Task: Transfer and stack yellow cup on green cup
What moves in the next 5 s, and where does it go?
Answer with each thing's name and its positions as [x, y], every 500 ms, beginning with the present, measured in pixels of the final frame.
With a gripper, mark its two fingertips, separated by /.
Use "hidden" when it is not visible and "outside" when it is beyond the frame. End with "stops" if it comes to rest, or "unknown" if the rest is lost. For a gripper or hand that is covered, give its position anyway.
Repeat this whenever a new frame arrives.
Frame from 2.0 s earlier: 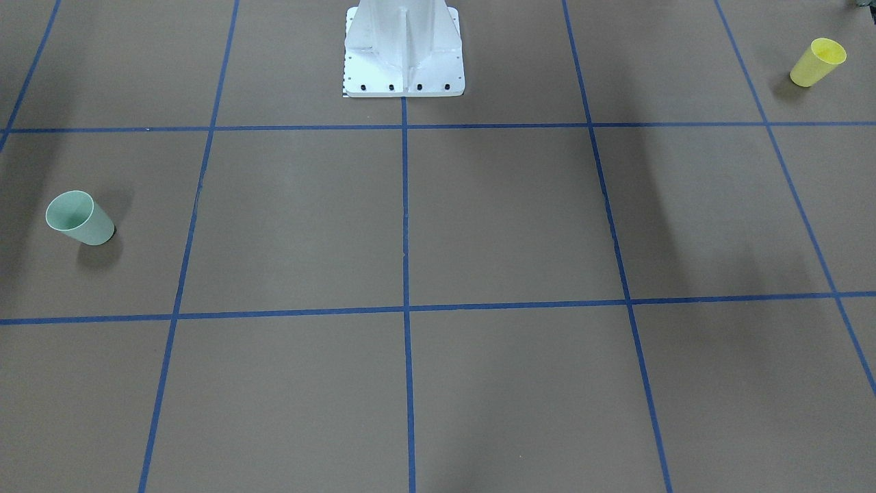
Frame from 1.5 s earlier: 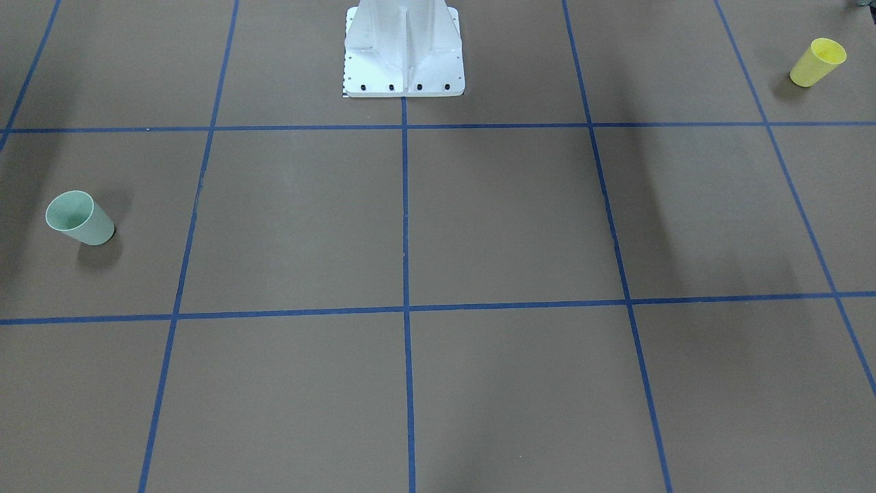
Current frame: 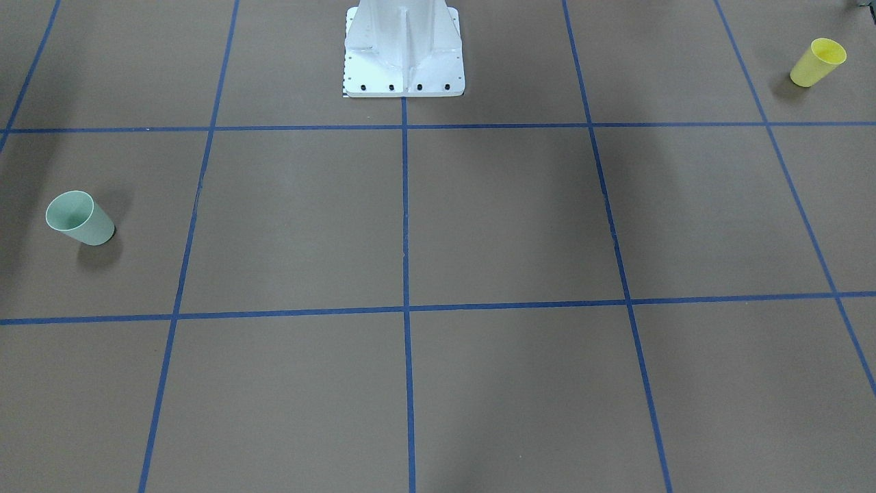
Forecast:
robot's left gripper: outside outside outside [866, 89]/[875, 137] [812, 65]/[835, 100] [797, 62]/[827, 87] [808, 58]/[840, 80] [810, 65]/[842, 85] [815, 60]/[849, 78] [809, 58]/[843, 74] [805, 56]/[839, 70]

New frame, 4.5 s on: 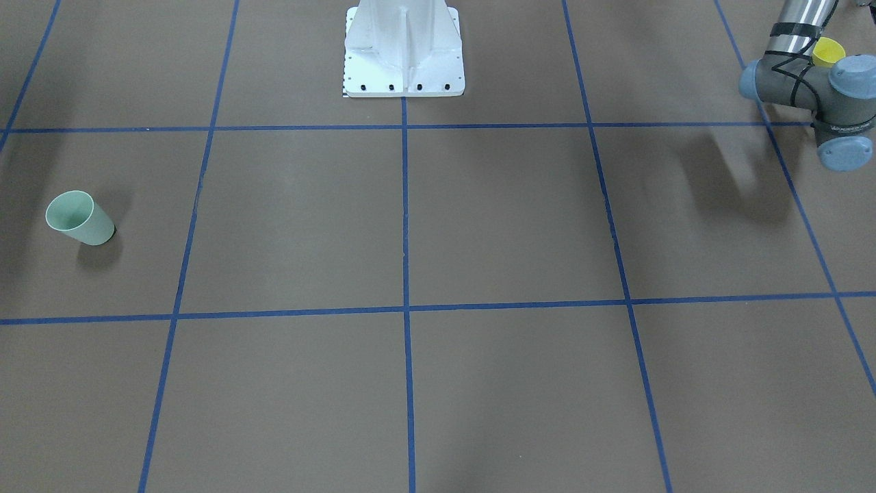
robot's left gripper: [809, 58]/[843, 74] [805, 56]/[839, 70] [801, 55]/[835, 69] [800, 52]/[834, 65] [803, 51]/[835, 62] [807, 49]/[831, 59] [825, 38]/[846, 51] outside outside outside outside

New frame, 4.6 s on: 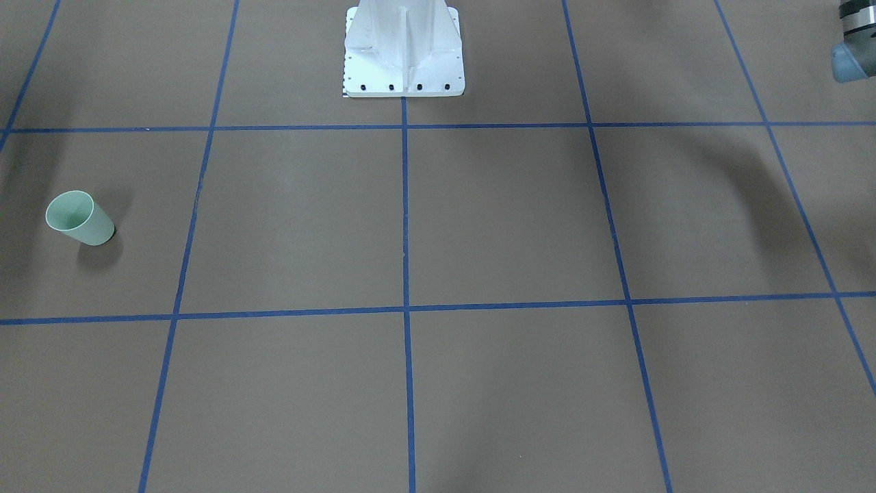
yellow cup: hidden hidden hidden hidden hidden [490, 160] [481, 153] [464, 141] [449, 129] stops
robot's left gripper: outside outside outside outside outside/[852, 294] [560, 218]/[521, 182] [450, 148]/[432, 111] stops
robot's right gripper: outside outside outside outside outside outside outside [198, 182]/[141, 215] [363, 125]/[301, 155] [433, 106]/[371, 133] [455, 122]/[394, 144]

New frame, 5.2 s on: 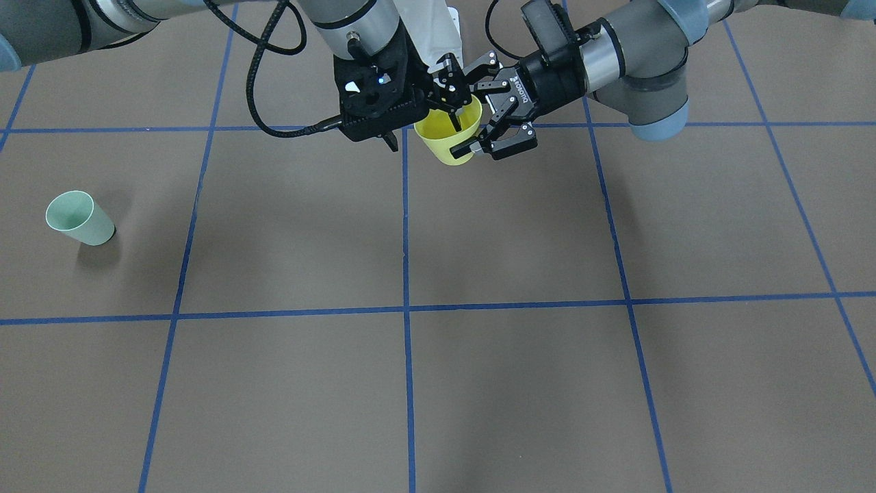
yellow cup: [449, 129] [449, 129] [450, 124] [412, 148] [366, 179] [257, 205] [142, 230] [43, 248] [23, 230] [3, 213] [17, 200]
robot's left gripper: [450, 151]/[435, 115] [450, 151]/[435, 115] [459, 156]/[438, 106] [464, 162]/[442, 111] [468, 171]/[446, 121] [529, 218]/[497, 173] [688, 279]/[637, 253] [864, 284]/[798, 271] outside outside outside
robot's right gripper: [456, 130]/[398, 149] [452, 139]/[411, 152] [435, 143]/[431, 145] [422, 151]/[418, 152] [360, 192]/[357, 193] [236, 244]/[233, 244] [110, 271]/[106, 271] [19, 262]/[15, 262] outside outside outside

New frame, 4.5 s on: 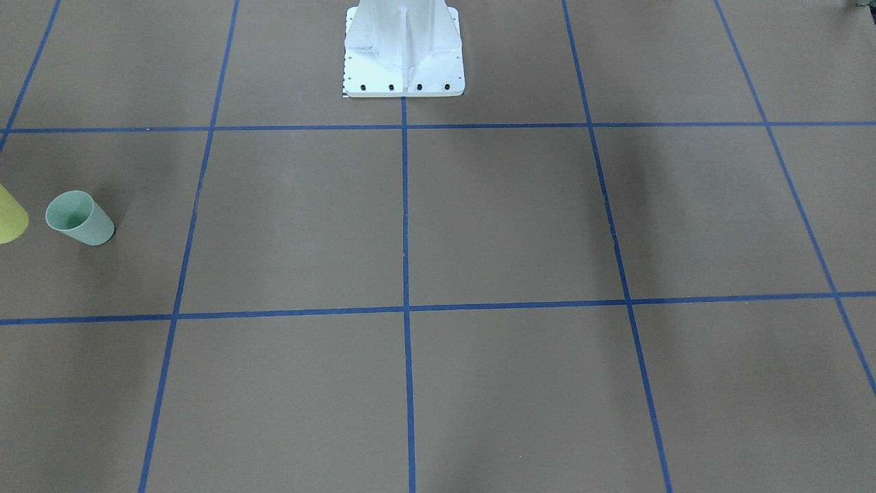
yellow cup: [3, 212] [17, 200] [31, 187] [45, 182] [57, 197] [70, 212] stops
robot's right gripper: outside outside [35, 197]/[33, 198] [34, 194]/[31, 195] [37, 208]/[34, 209] [42, 208]/[31, 211] [55, 208]/[14, 219] outside outside outside outside

